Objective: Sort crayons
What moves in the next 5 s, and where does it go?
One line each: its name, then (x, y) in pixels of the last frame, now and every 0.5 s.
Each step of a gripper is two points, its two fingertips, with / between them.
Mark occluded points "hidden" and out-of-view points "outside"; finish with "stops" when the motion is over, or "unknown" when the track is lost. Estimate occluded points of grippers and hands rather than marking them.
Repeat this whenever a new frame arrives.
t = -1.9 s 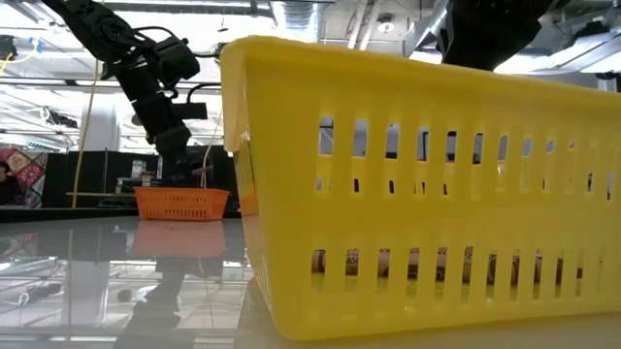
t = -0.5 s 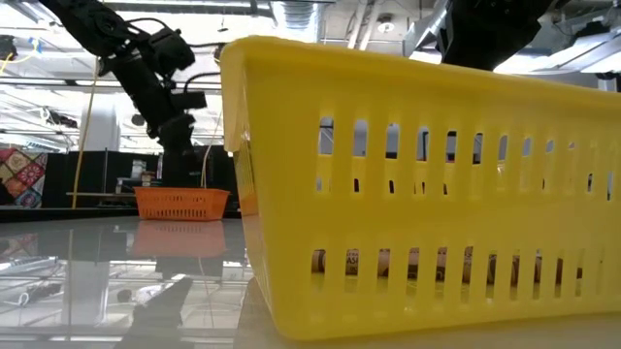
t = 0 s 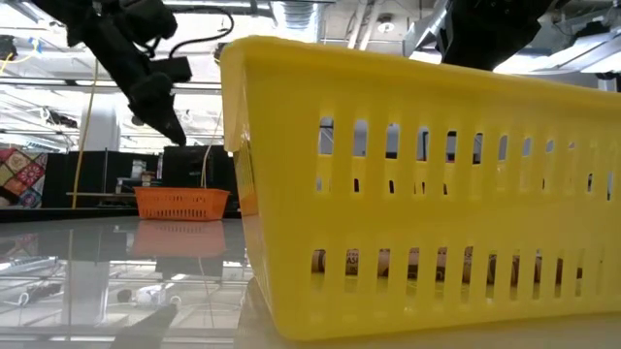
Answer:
left gripper: (184, 145)/(181, 142) (163, 126)/(162, 122) (151, 119)/(153, 115) (143, 114)/(146, 110) (145, 109)/(148, 105) (154, 108)/(156, 104) (159, 115)/(162, 111) (163, 119)/(166, 115) (163, 119)/(166, 116) (162, 121)/(165, 117) (159, 123)/(162, 119)

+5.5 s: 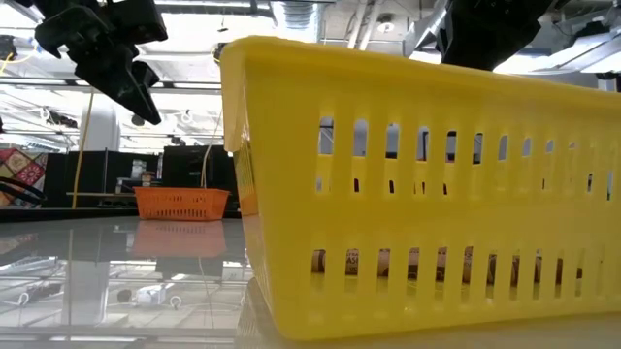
left gripper: (157, 125)/(160, 120) (110, 135)/(139, 97) outside outside outside outside outside outside outside outside outside
right gripper: (448, 136)/(440, 131) (448, 136)/(440, 131) (429, 125)/(429, 122) (409, 114)/(419, 112) (387, 103)/(405, 106) (382, 101)/(401, 105) (380, 101)/(399, 105) (379, 101)/(398, 105) (378, 101)/(397, 105) (376, 101)/(396, 105) (368, 98)/(391, 102)

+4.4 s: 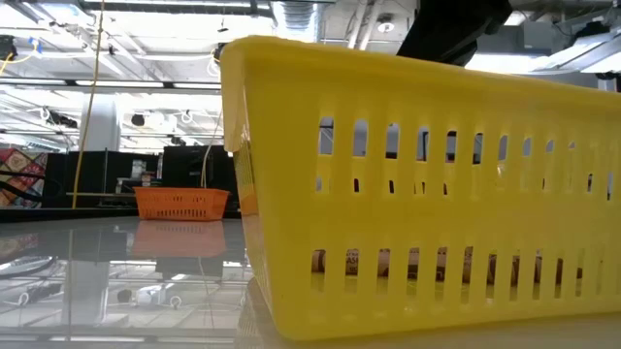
brown crayon: hidden hidden (188, 18) hidden hidden hidden hidden hidden hidden (461, 174) (457, 244)
left gripper: outside outside (163, 73)/(165, 50) outside outside outside (158, 70)/(191, 80) (80, 85)/(122, 92) (36, 92)/(81, 99) (6, 96)/(51, 105) outside
right gripper: (376, 101)/(396, 105) (375, 101)/(394, 105) (341, 88)/(377, 90) outside outside outside (373, 15)/(378, 12) (392, 19)/(398, 16) (407, 88)/(415, 83) (420, 172)/(431, 166) (426, 212)/(436, 203)

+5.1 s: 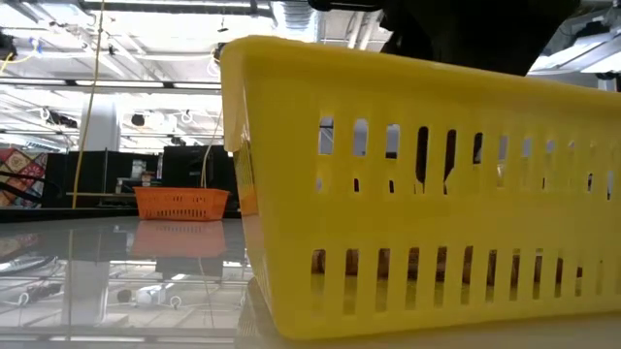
brown crayon: (456, 262) (481, 293) stops
right gripper: (427, 218)/(437, 208) (427, 179)/(396, 155) (417, 131)/(383, 120) (412, 111)/(378, 107) (410, 111)/(376, 107) (407, 111)/(375, 106) (402, 110)/(373, 105) (399, 109)/(371, 105) (405, 109)/(372, 105) (411, 109)/(373, 105) (414, 108)/(373, 104)

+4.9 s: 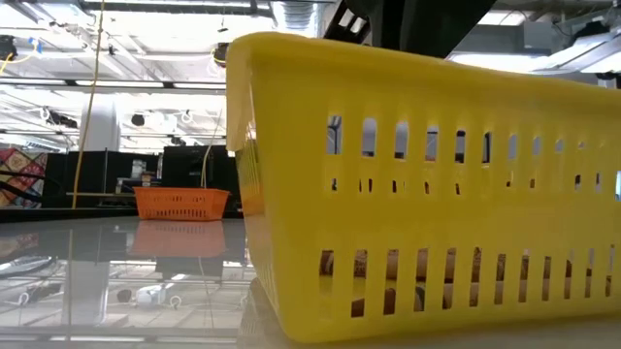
right gripper: (415, 109)/(374, 105) (408, 107)/(369, 102) (451, 131)/(412, 121) (383, 73)/(380, 64) (272, 29)/(268, 16) (280, 43)/(276, 32) (288, 57)/(284, 47) (337, 80)/(330, 69) (391, 95)/(380, 81) outside outside

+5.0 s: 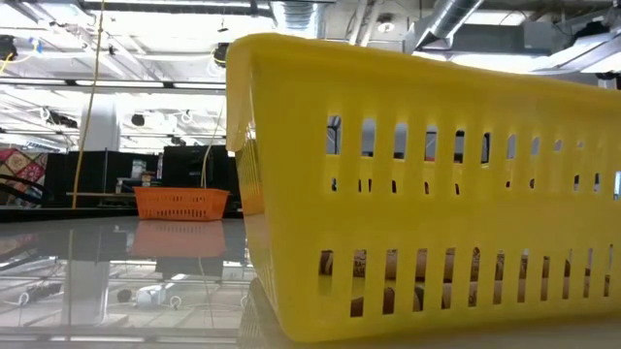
teal crayon: hidden hidden hidden hidden hidden (207, 233) (207, 233) (207, 233) (231, 216) hidden hidden
left gripper: outside outside outside outside outside (199, 14)/(212, 0) (207, 142)/(221, 131) (202, 220)/(215, 213) (223, 220)/(232, 215) outside outside
right gripper: outside outside outside outside outside outside (303, 16)/(296, 5) (315, 25)/(310, 13) (362, 40)/(358, 28) outside outside

